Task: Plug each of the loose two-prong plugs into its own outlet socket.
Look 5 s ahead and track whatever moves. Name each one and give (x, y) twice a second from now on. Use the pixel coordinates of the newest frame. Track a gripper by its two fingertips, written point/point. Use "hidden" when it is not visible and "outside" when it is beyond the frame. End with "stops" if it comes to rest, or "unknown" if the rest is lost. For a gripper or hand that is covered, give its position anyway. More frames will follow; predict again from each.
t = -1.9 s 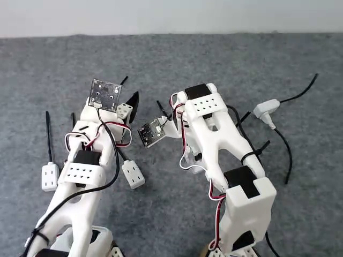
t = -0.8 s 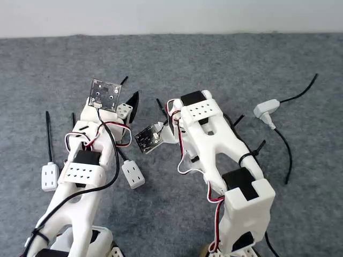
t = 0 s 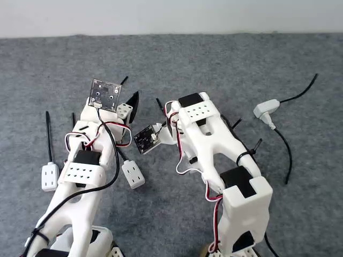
white outlet socket with black cord: (266, 108) (266, 108) (266, 108) (266, 108) (266, 108) (266, 108) (268, 107) (269, 107) (275, 107) (283, 106) (287, 105)
white outlet socket with black cord: (194, 160) (194, 160) hidden hidden hidden hidden hidden hidden hidden (279, 155) (277, 156)
left gripper: (110, 87)/(138, 92) (106, 86)/(133, 90) (101, 85)/(129, 88) (98, 84)/(125, 86) (94, 83)/(122, 85) (89, 83)/(117, 84) stops
right gripper: (200, 165)/(205, 155) (200, 165)/(205, 155) (198, 164)/(202, 154) (194, 163)/(197, 153) (190, 164)/(193, 154) (200, 164)/(203, 155) (240, 165)/(241, 156) (230, 171)/(231, 159) (245, 170)/(248, 156) (270, 167)/(274, 152) (257, 163)/(261, 147)

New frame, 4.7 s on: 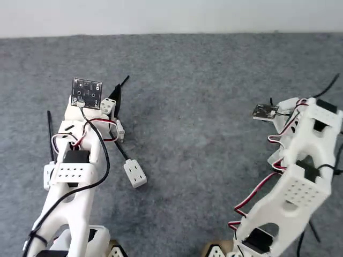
left gripper: (91, 83)/(120, 84) (91, 83)/(120, 84) (87, 85)/(116, 85) (61, 87)/(93, 85) (37, 91)/(66, 86) (37, 91)/(66, 86) (32, 96)/(61, 91) (30, 99)/(58, 93) stops
right gripper: (280, 166)/(285, 150) (242, 161)/(246, 145) (204, 154)/(209, 140) (156, 140)/(168, 131) (122, 134)/(136, 126) (117, 132)/(131, 123) (115, 135)/(129, 125) (114, 136)/(128, 127) (115, 134)/(128, 129) stops

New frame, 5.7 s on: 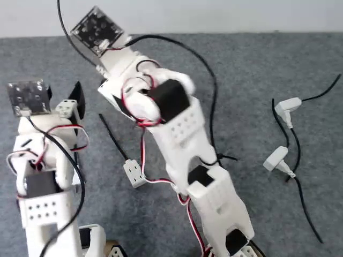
white two-prong plug with black cord: (104, 73) (83, 75) (73, 111) (81, 118) (90, 126) (92, 129) (91, 128) (93, 127) (95, 126) (96, 126) (98, 126)
left gripper: (48, 85)/(79, 81) (89, 112)/(123, 128) (94, 123)/(128, 147) (95, 124)/(128, 151) (95, 126)/(128, 155) (94, 127)/(128, 158) (95, 130)/(129, 158) (99, 132)/(134, 157) (100, 132)/(136, 162) (96, 129)/(134, 161) (93, 125)/(132, 157)
right gripper: (106, 82)/(115, 73) (93, 88)/(101, 75) (88, 124)/(96, 110) (95, 131)/(102, 117) (103, 138)/(109, 123) (105, 140)/(112, 125) (104, 140)/(111, 125) (106, 139)/(112, 124) (109, 138)/(115, 123) stops

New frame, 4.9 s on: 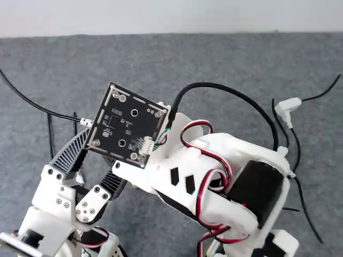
white two-prong plug with black cord: (98, 126) (100, 124) (105, 130) (110, 124) (110, 124) (112, 123) (113, 124) (119, 126) (125, 128) (132, 137) (136, 142)
left gripper: (93, 126)/(132, 158) (91, 121)/(131, 147) (91, 118)/(126, 142) (106, 130)/(144, 156) (112, 136)/(148, 165) (114, 137)/(150, 166) (114, 135)/(150, 165) (111, 129)/(148, 158) (109, 121)/(145, 149) (106, 115)/(140, 140) (108, 116)/(140, 140)
right gripper: (111, 138)/(117, 123) (107, 134)/(114, 119) (111, 139)/(117, 124) (116, 134)/(123, 119) (116, 134)/(123, 119) (118, 133)/(124, 118) (120, 134)/(127, 119) (123, 135)/(130, 120) (126, 136)/(134, 122) (131, 145)/(139, 131) (135, 150)/(142, 136)

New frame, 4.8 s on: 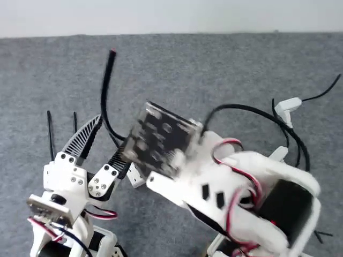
white two-prong plug with black cord: (139, 145) (131, 138) (126, 132) (124, 132) (122, 133) (128, 137) (135, 142) (135, 144) (133, 129) (139, 110) (149, 103)
left gripper: (102, 114)/(135, 136) (118, 119)/(147, 147) (121, 124)/(151, 150) (117, 127)/(149, 153) (113, 130)/(146, 156) (114, 126)/(146, 153) (113, 122)/(145, 148) (114, 117)/(144, 140) (114, 107)/(143, 127) (102, 93)/(131, 103) (53, 91)/(83, 89)
right gripper: (138, 153)/(146, 139) (130, 146)/(137, 131) (125, 140)/(133, 125) (124, 140)/(131, 126) (123, 140)/(130, 126) (129, 145)/(136, 131) (136, 152)/(143, 137) (137, 153)/(144, 139) (135, 138)/(143, 125) (140, 118)/(148, 106) (149, 110)/(157, 99)

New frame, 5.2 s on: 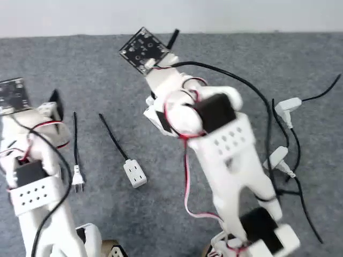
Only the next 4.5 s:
white two-prong plug with black cord: (153, 102) (124, 137) (121, 146) (117, 156) (119, 156) (116, 160) (119, 175) (123, 174) (126, 170) (125, 168)
right gripper: (152, 108)/(160, 99) (122, 142)/(131, 136) (118, 152)/(127, 146) (115, 162)/(123, 155) (119, 163)/(125, 155) (119, 165)/(122, 156) (122, 180)/(125, 170) (126, 179)/(128, 170) (129, 175)/(131, 166) (128, 173)/(130, 164)

